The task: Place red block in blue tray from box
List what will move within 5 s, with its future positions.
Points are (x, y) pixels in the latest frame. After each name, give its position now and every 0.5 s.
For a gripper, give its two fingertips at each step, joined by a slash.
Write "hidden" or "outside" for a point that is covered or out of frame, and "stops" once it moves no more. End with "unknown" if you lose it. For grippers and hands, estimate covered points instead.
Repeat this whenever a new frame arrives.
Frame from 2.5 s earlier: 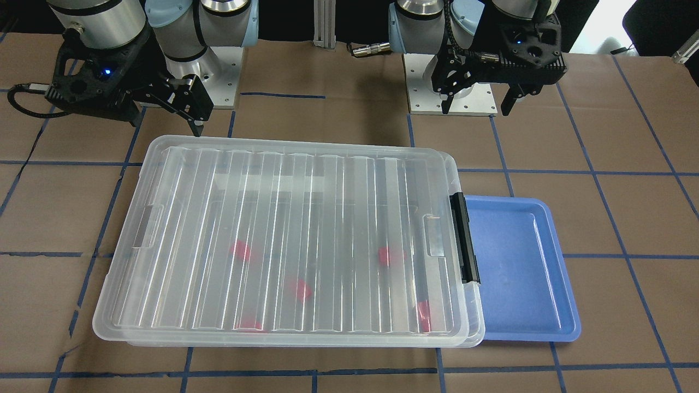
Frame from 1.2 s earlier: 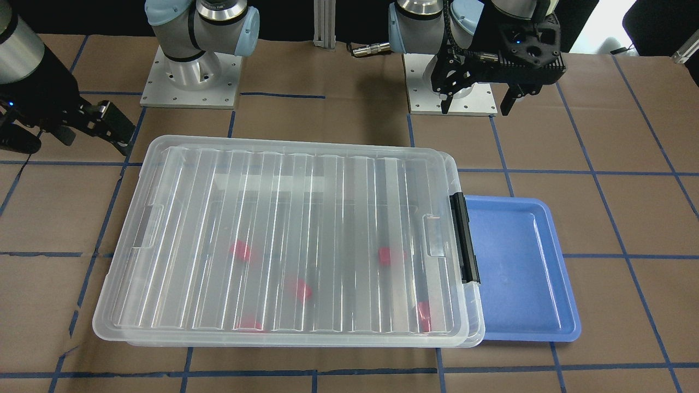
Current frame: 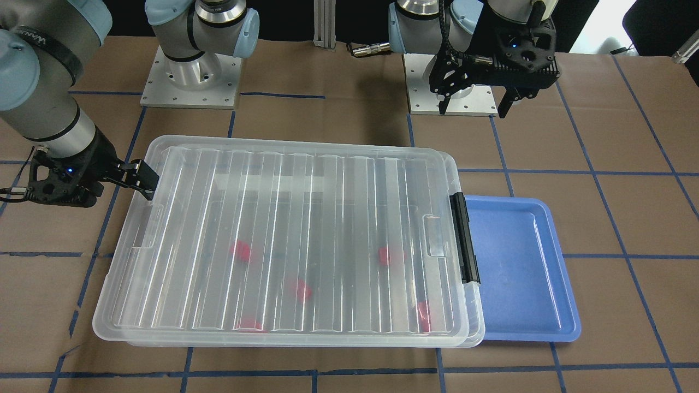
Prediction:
clear plastic box lid: (288, 238) (263, 237) (238, 237) (213, 236) (188, 234) (164, 232) stops
red block: (390, 257) (390, 257) (390, 257) (390, 257) (390, 257) (390, 257) (390, 257) (390, 257) (390, 257) (393, 254) (412, 246)
robot's left gripper: (498, 115)/(444, 111) (500, 123)/(446, 110) (505, 142)/(461, 111) (482, 164)/(463, 123) (447, 208)/(438, 167) (413, 250)/(410, 210) (385, 272)/(386, 233) (384, 274)/(385, 236) (384, 273)/(384, 239) (386, 267)/(386, 247) (394, 249)/(393, 234)
robot's right gripper: (150, 195)/(103, 191) (136, 201)/(90, 198) (104, 204)/(56, 202) (73, 200)/(23, 198) (41, 195)/outside (21, 190)/outside (8, 182)/outside (14, 167)/outside (90, 147)/(31, 134) (180, 133)/(122, 125) (190, 135)/(132, 129)

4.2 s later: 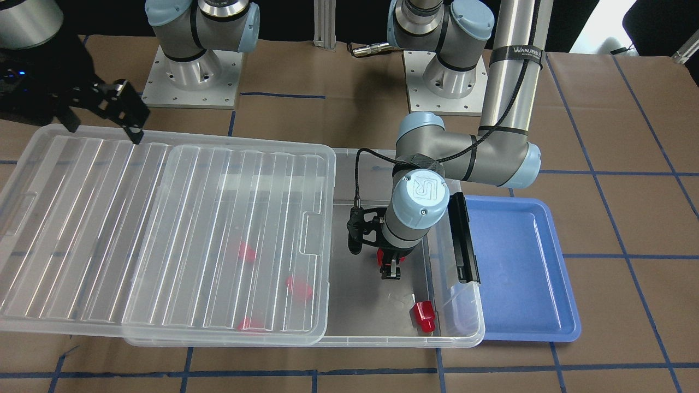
red block: (390, 257) (396, 252) (436, 237) (495, 215) (516, 223) (514, 242) (510, 247) (506, 253) stops
robot's left gripper: (384, 272)/(385, 242) (388, 263)/(388, 248) (406, 228)/(405, 212) (486, 214)/(482, 198) (523, 227)/(519, 212) (508, 255)/(506, 241) (503, 263)/(501, 246) (514, 264)/(507, 227) (525, 218)/(509, 175) (491, 175)/(465, 134) (493, 155)/(444, 129)
robot's right gripper: (135, 140)/(77, 128) (189, 133)/(131, 126) (190, 134)/(131, 129) (189, 133)/(130, 127) (188, 133)/(129, 127) (163, 140)/(104, 132) (57, 144)/outside outside outside outside outside

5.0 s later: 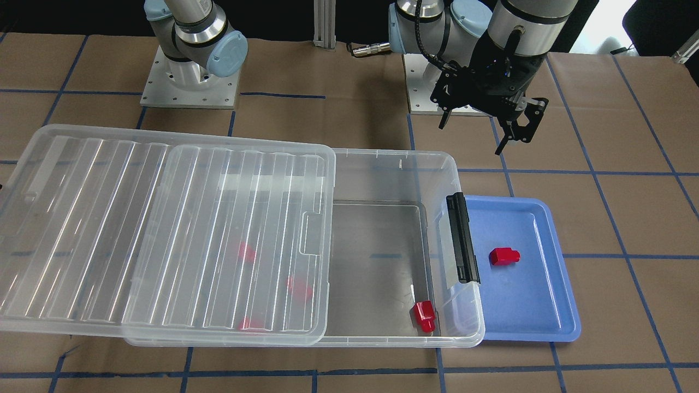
clear plastic box lid: (162, 231) (175, 233) (190, 234) (210, 235) (229, 237) (254, 238) (278, 239) (284, 239) (289, 239) stops
robot's left gripper: (495, 152)/(444, 128) (501, 134)/(445, 129) stops
robot's right gripper: outside (16, 195)/outside (36, 192)/outside (54, 196)/(10, 187) (70, 199)/(25, 191) (92, 202)/(47, 193) (120, 202)/(76, 192) (129, 202)/(86, 192) (125, 200)/(81, 190) (119, 174)/(68, 164) (169, 133)/(114, 123)

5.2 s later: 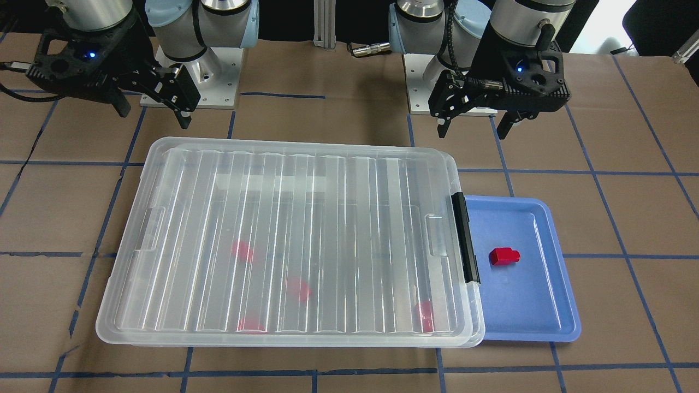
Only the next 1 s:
robot's right gripper: (184, 125)/(129, 114) (199, 120)/(144, 111) (200, 121)/(144, 112)

